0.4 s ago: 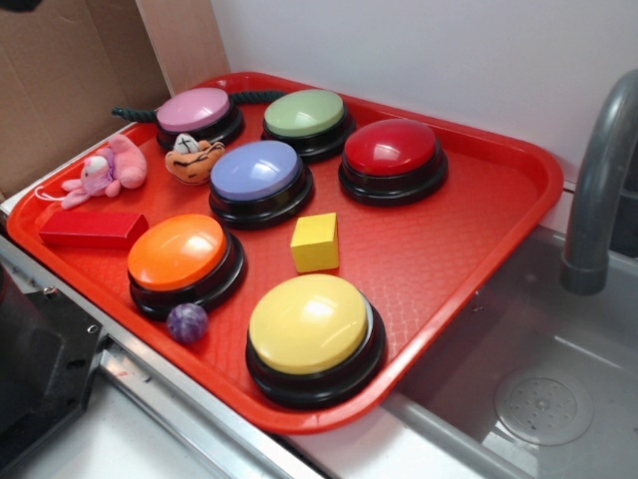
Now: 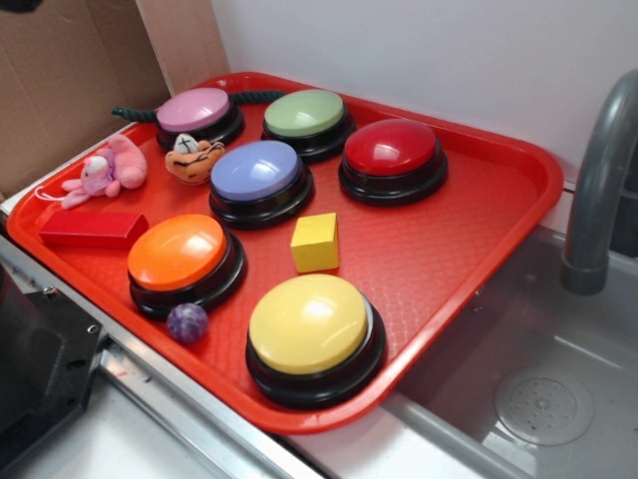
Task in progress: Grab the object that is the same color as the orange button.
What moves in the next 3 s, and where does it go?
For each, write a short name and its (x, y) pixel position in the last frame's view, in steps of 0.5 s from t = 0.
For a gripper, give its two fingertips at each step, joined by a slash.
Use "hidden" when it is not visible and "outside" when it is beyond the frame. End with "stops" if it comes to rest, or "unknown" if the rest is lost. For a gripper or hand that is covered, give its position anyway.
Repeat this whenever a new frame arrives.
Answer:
robot's right gripper: outside/(32, 9) (45, 31)/(108, 27) (108, 92)/(179, 64) (148, 153)/(211, 118) (170, 177)/(228, 141) (183, 177)/(229, 149) (170, 145)/(215, 131)

